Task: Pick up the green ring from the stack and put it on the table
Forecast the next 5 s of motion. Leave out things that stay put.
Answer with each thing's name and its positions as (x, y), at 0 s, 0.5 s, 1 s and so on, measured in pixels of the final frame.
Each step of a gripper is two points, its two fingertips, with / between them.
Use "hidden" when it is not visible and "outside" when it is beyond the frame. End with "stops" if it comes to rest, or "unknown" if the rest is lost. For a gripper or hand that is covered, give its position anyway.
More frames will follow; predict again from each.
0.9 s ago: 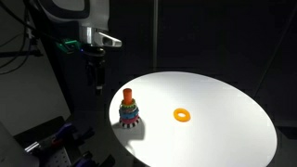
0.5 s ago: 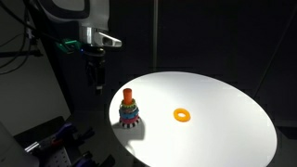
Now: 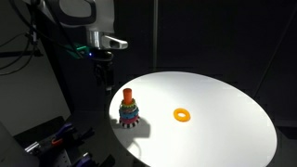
gripper: (107, 96)/(100, 88) (116, 104)/(108, 95) (119, 107)/(111, 98) (122, 107)/(114, 98) (123, 108)/(115, 99) (126, 108)/(117, 99) (127, 108)/(119, 99) (128, 107)/(120, 98) (129, 108)/(121, 98) (129, 109)/(121, 100) (130, 109)/(124, 102)

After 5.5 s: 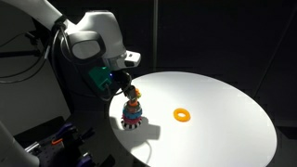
green ring: (134, 94) (137, 87) (143, 88) (147, 101) (150, 115) (152, 126) (154, 137) (149, 139) (144, 138) stops
gripper: (133, 103)/(127, 97) (135, 94)/(129, 88) (140, 95)/(135, 88) (144, 110)/(140, 101) (145, 125)/(141, 116) (149, 134)/(146, 123) (153, 138)/(148, 127) (152, 140)/(147, 125) (146, 138)/(140, 124) (141, 130)/(133, 118) (136, 113)/(128, 104)

